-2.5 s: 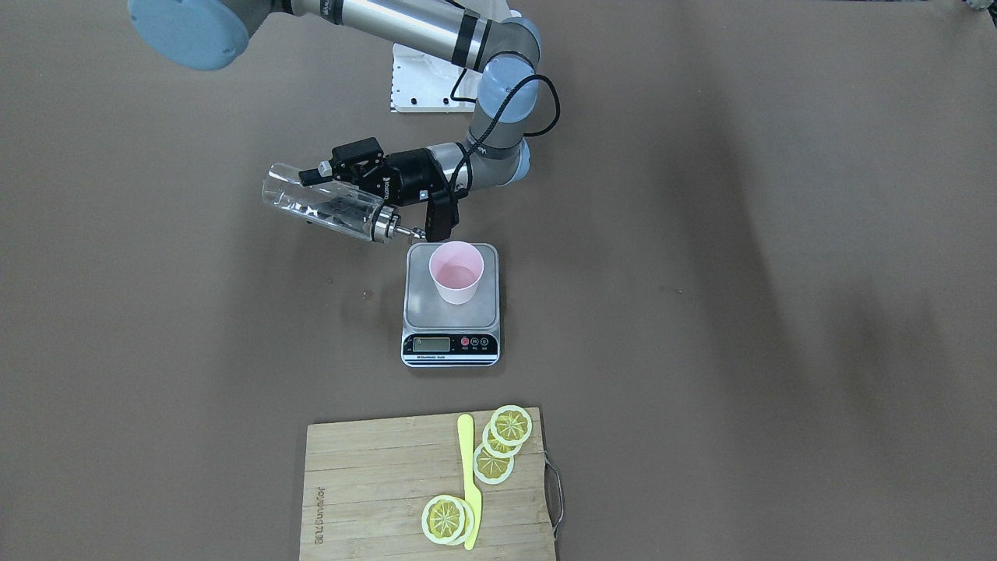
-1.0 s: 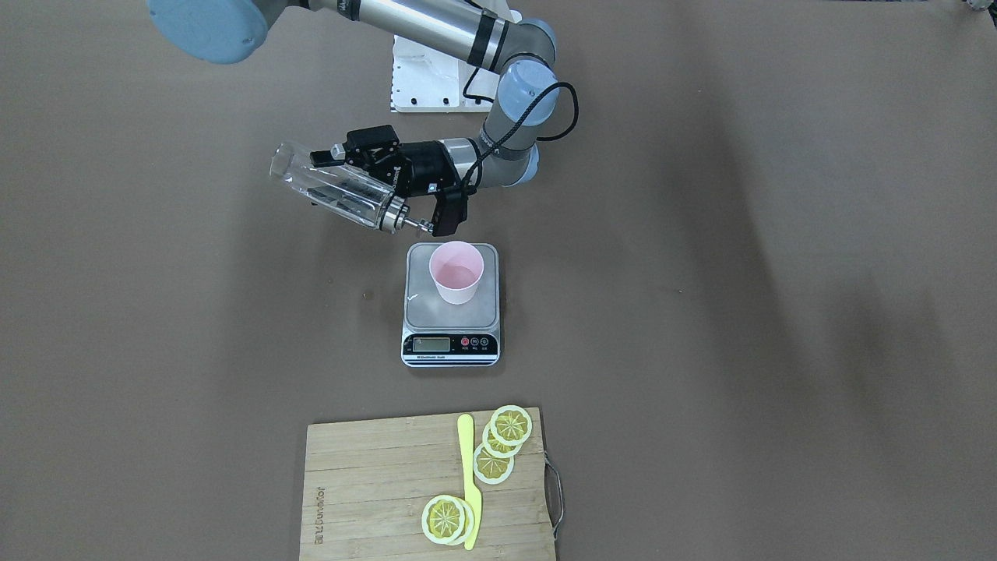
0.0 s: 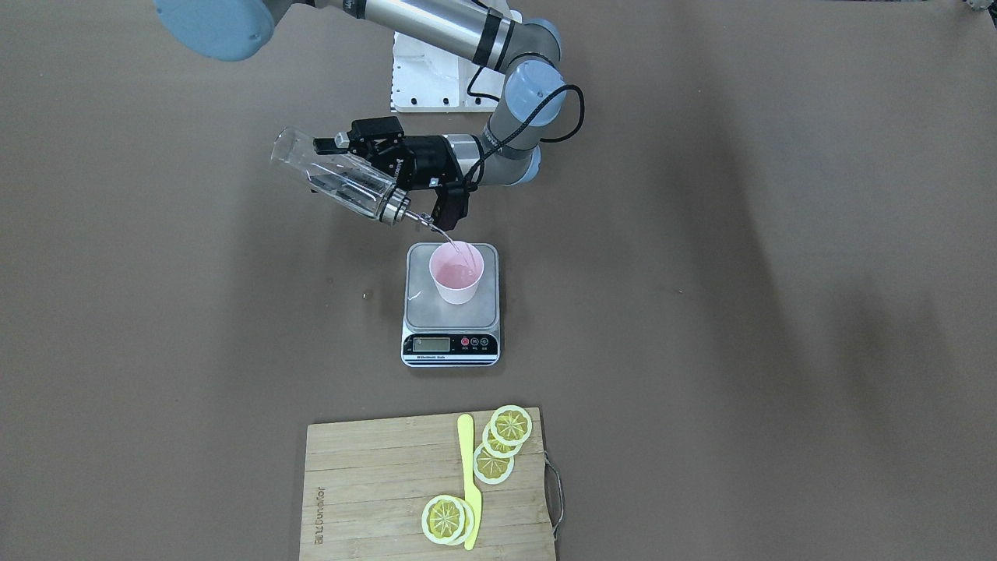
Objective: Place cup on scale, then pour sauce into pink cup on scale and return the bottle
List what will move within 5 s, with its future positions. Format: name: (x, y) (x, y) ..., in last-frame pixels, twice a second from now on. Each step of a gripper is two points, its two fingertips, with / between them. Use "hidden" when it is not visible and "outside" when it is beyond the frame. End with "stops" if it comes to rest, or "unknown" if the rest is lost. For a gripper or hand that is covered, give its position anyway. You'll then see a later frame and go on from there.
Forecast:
clear glass bottle with metal spout: (344, 179) (344, 179) (344, 179) (345, 179) (348, 178) (352, 178) (357, 179) (347, 185) (335, 190) (272, 190) (220, 193)
black two-finger gripper: (316, 146)/(313, 190) (316, 146)/(313, 190) (316, 146)/(313, 190) (317, 146)/(314, 191) (319, 145)/(318, 192) (322, 145)/(323, 194) (325, 146)/(330, 196) (311, 157)/(327, 206) (293, 167)/(322, 217) (226, 183)/(275, 224) (174, 201)/(238, 231)

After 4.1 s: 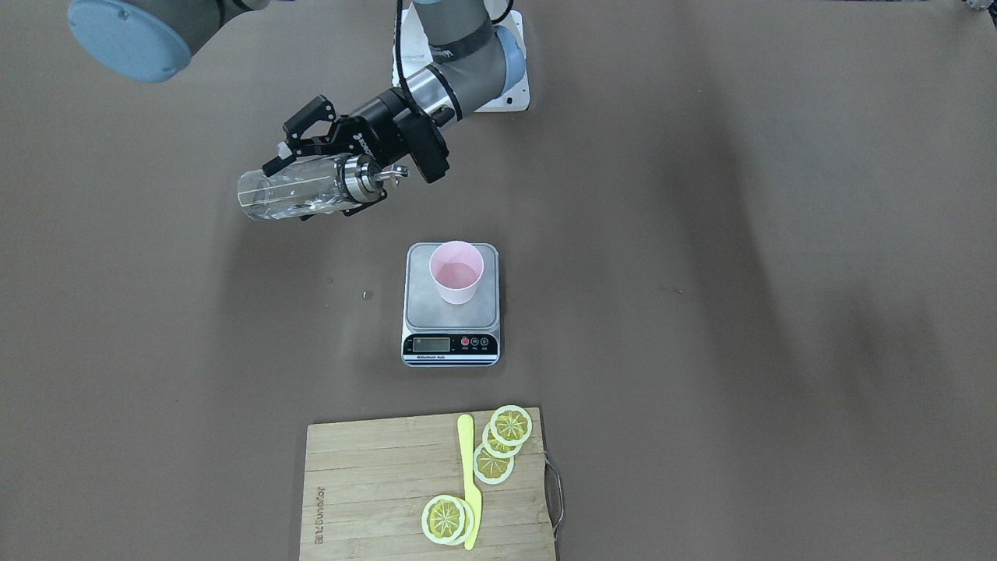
clear glass bottle with metal spout: (312, 187) (259, 191) (207, 194) (160, 219) (121, 252) (85, 288) (57, 316) (55, 323) (53, 330) (49, 333) (46, 335)
black two-finger gripper: (265, 170)/(304, 218) (213, 188)/(266, 225) (161, 205)/(229, 232) (122, 239)/(193, 253) (92, 275)/(161, 281) (64, 310)/(132, 310) (43, 337)/(108, 333) (42, 340)/(102, 337) (40, 343)/(96, 341) (36, 345)/(91, 344) (32, 346)/(86, 347)

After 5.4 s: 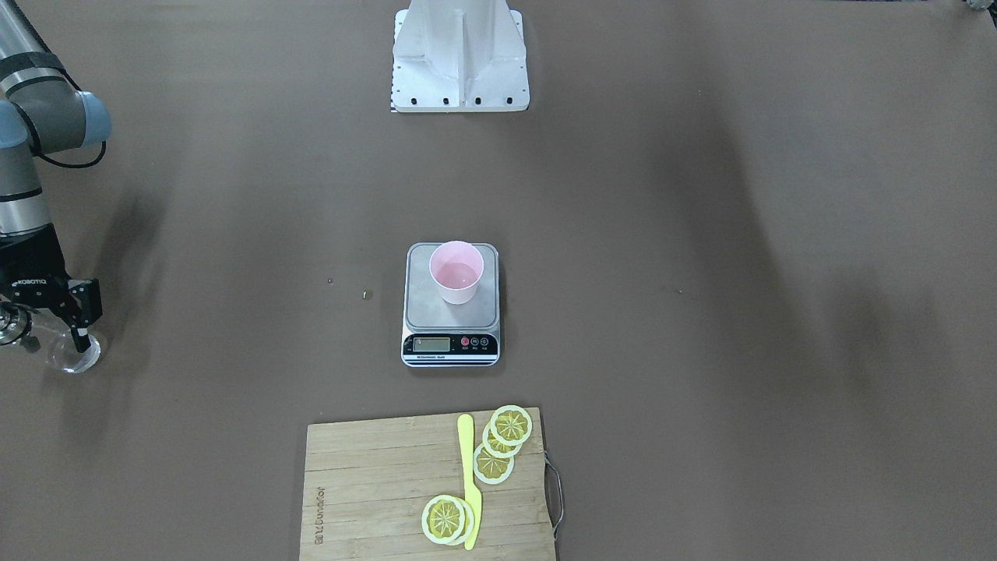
black two-finger gripper: (30, 347)/(83, 349) (27, 347)/(85, 348) (25, 347)/(88, 348) (22, 342)/(90, 341) (19, 320)/(87, 317) (16, 298)/(84, 293) outside outside outside outside outside

